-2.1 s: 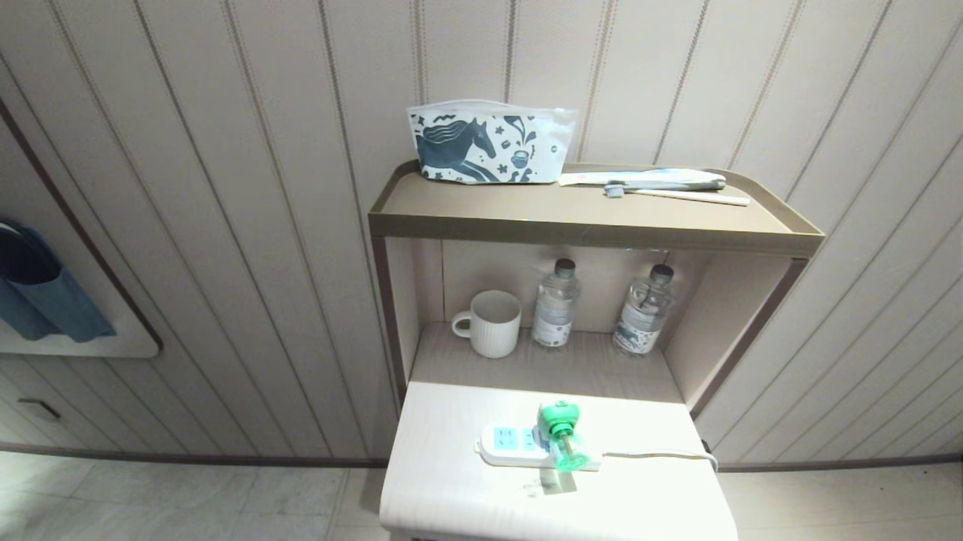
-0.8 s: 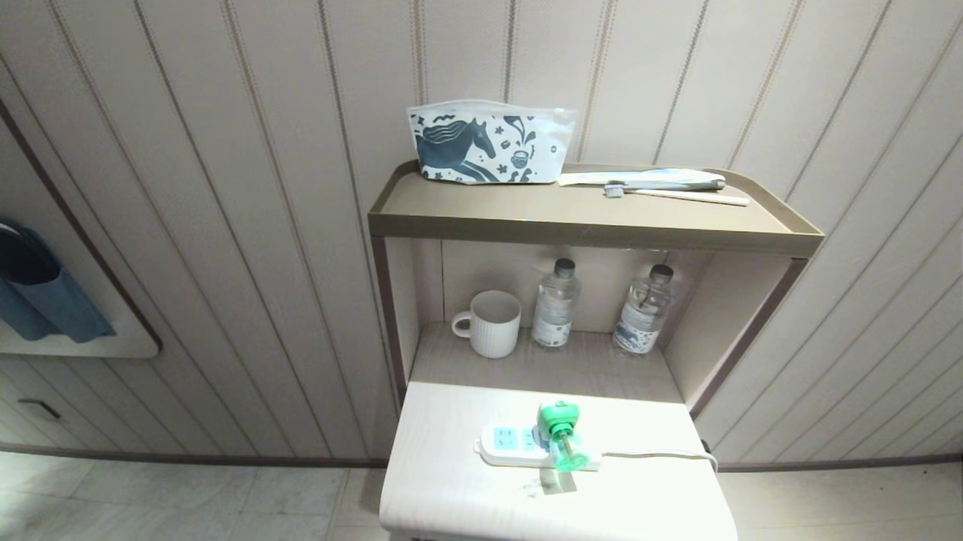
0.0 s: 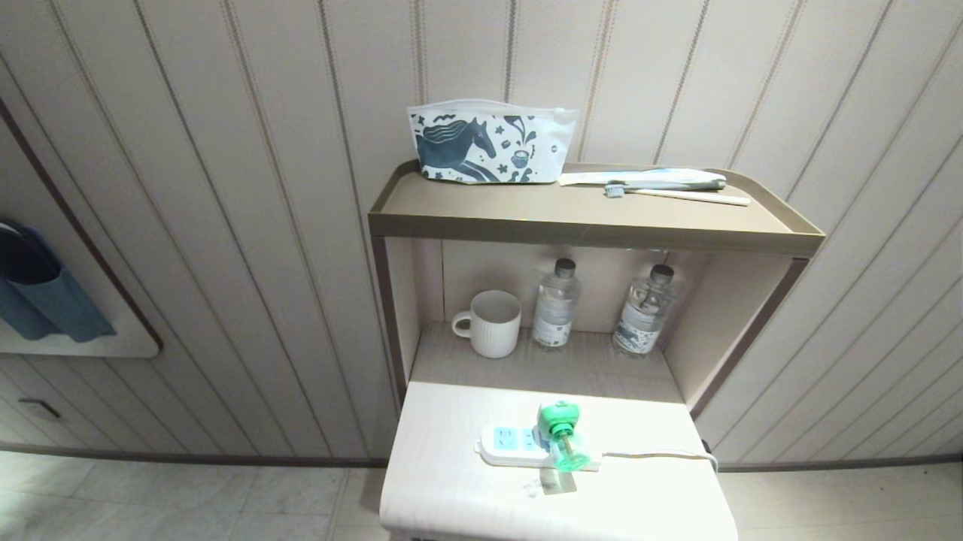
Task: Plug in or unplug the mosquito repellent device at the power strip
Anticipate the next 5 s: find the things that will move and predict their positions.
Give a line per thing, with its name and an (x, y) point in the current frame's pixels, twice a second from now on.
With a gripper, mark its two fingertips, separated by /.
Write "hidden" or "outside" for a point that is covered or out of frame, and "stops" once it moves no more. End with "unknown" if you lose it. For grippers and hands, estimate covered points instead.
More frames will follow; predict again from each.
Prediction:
left gripper: outside outside outside outside (206, 449)/(206, 457) (383, 428)/(383, 434) (463, 417)/(463, 425) (489, 421)/(489, 429) (493, 426)/(493, 434) (501, 423)/(501, 431) (506, 429)/(506, 437)
right gripper: outside (770, 213)/(772, 221) (674, 341)/(677, 349) (627, 407)/(631, 416) (591, 422)/(597, 431) (547, 429)/(554, 439) (544, 427)/(554, 439) (543, 426)/(556, 440) (540, 424)/(558, 439) (540, 424)/(561, 438) (540, 424)/(565, 437)

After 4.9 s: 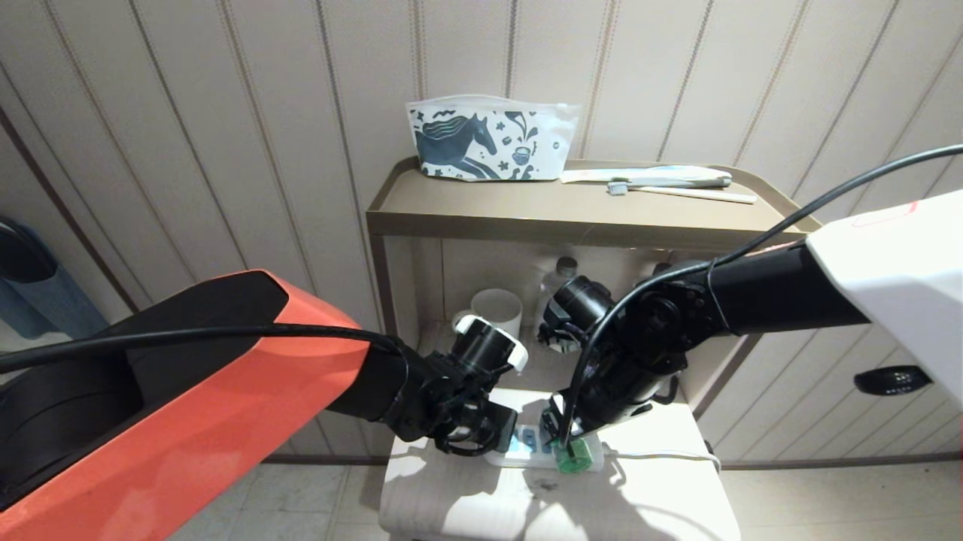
right gripper: (540, 424)/(564, 437) (539, 423)/(568, 434) (538, 423)/(571, 432) (538, 422)/(575, 429) (540, 422)/(576, 426) (540, 422)/(576, 424) (541, 423)/(577, 424) (542, 424)/(578, 424) (551, 415)/(587, 415) (544, 424)/(580, 424) (543, 426)/(579, 426)

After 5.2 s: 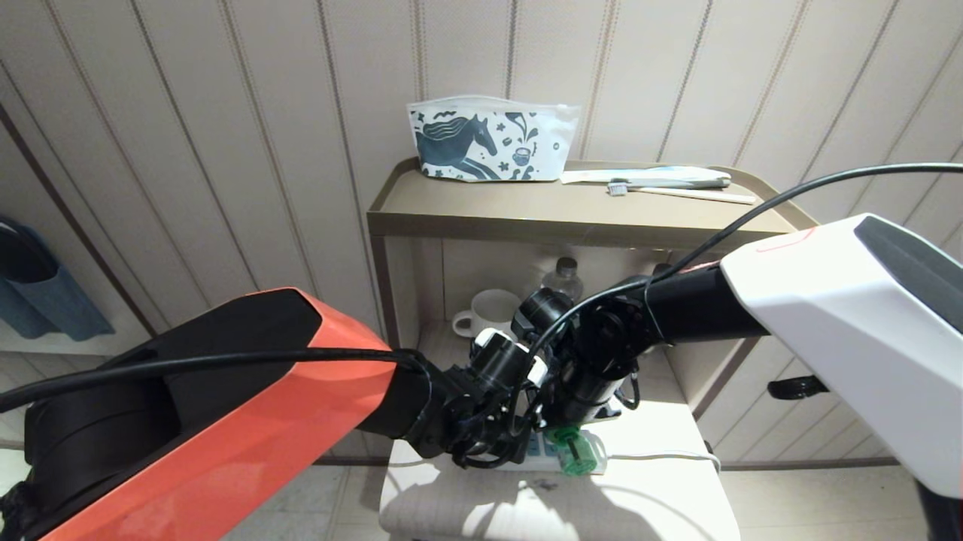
green mosquito repellent device: (569, 442) (571, 440) (573, 439) (572, 436) (569, 432) (570, 431) (570, 429) (572, 425) (572, 425) (565, 420) (559, 419)
right gripper: (543, 425)/(579, 425) (545, 424)/(581, 424) (547, 423)/(583, 423) (547, 420)/(583, 420) (545, 417)/(581, 417) (546, 415)/(582, 415) (546, 413)/(583, 413) (548, 410)/(584, 410) (548, 410)/(584, 410) (541, 405)/(578, 404) (536, 404)/(572, 402)

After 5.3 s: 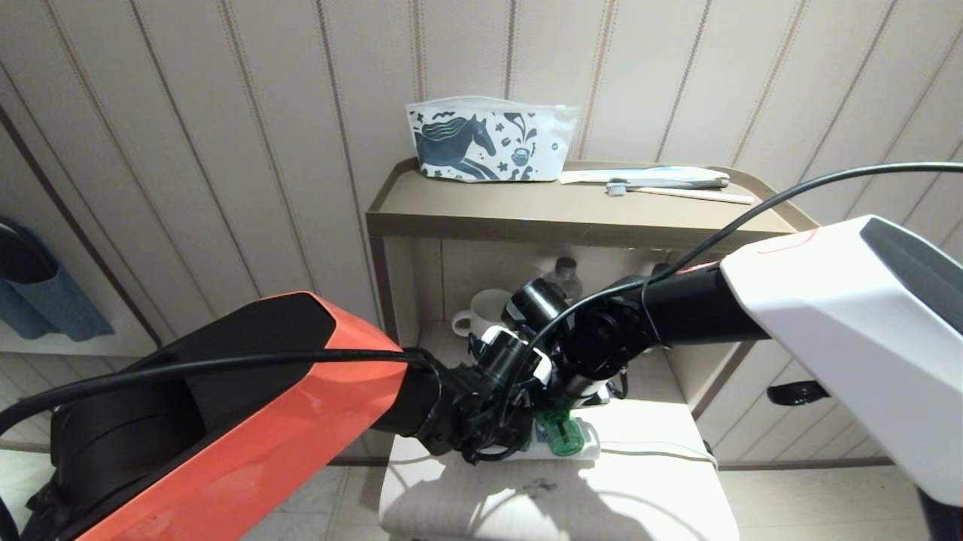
green mosquito repellent device: (558, 422) (555, 425) (554, 423) (552, 418) (552, 414) (552, 411) (551, 410) (550, 410) (538, 400) (532, 390) (532, 385)
white power strip: (537, 440) (536, 442) (534, 441) (531, 437) (532, 434) (533, 433) (533, 433) (533, 443) (520, 431) (516, 419) (516, 414)
left gripper: (522, 430)/(522, 437) (518, 433)/(518, 440) (513, 433)/(513, 441) (511, 435)/(512, 443) (509, 434)/(512, 441) (509, 433)/(512, 440) (507, 433)/(512, 440) (489, 436)/(505, 449) (472, 422)/(498, 441) (465, 411)/(494, 433) (467, 409)/(495, 431)
right gripper: (534, 407)/(570, 406) (531, 410)/(567, 409) (529, 408)/(566, 407) (528, 403)/(564, 402) (529, 399)/(565, 398) (529, 396)/(565, 395) (528, 395)/(564, 394) (527, 395)/(563, 393) (516, 386)/(552, 385) (511, 376)/(547, 375) (511, 372)/(547, 370)

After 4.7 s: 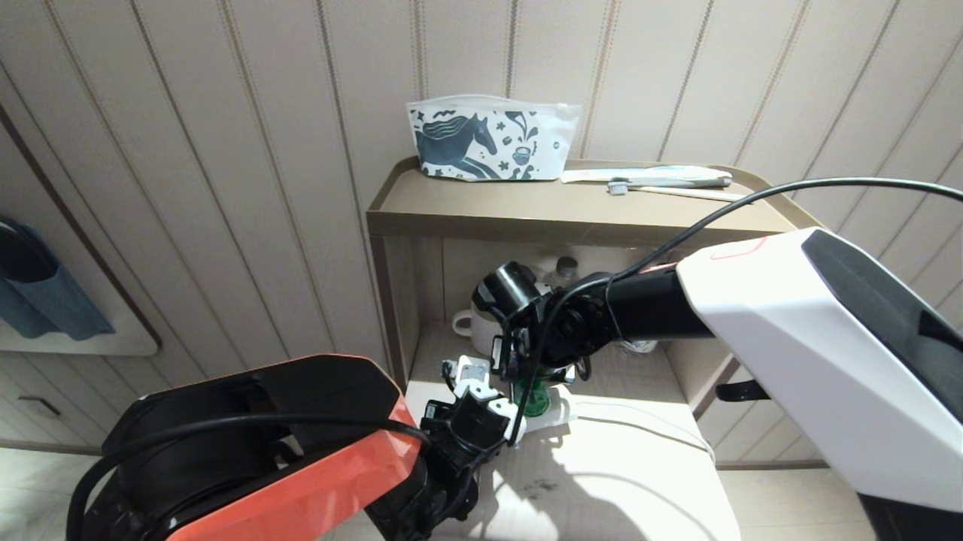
green mosquito repellent device: (531, 386) (533, 385) (529, 383) (520, 389) (518, 391) (515, 383) (521, 373) (529, 367) (557, 355) (559, 356) (564, 362)
left gripper: (465, 409)/(494, 431) (468, 409)/(496, 431) (477, 410)/(497, 425) (474, 417)/(483, 423) (474, 419)/(482, 424) (475, 421)/(483, 425) (477, 416)/(484, 421) (440, 406)/(448, 411) (422, 421)/(430, 426) (403, 401)/(411, 405) (333, 374)/(341, 379)
right gripper: (510, 373)/(546, 371) (511, 371)/(548, 370) (508, 370)/(544, 368) (499, 376)/(535, 374) (497, 377)/(533, 376) (495, 369)/(531, 367) (501, 358)/(537, 356) (508, 352)/(544, 351) (536, 340)/(572, 338) (537, 341)/(574, 340) (543, 347)/(579, 345)

